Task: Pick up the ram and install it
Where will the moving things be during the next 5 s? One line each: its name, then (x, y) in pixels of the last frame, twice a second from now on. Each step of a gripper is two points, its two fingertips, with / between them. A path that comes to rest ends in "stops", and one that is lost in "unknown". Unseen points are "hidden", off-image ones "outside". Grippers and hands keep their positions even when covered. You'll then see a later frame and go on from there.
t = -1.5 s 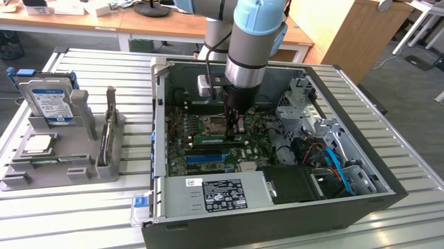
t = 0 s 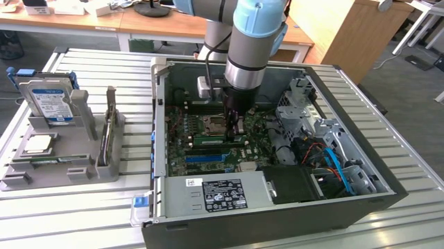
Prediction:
black robot gripper: (230, 142)/(230, 138) (230, 142)/(230, 138) (230, 143)/(229, 138) (230, 144)/(229, 137) (230, 142)/(229, 135) (231, 141)/(230, 134) (231, 139)/(230, 132) (232, 138)/(231, 131) (232, 135)/(231, 128) stops

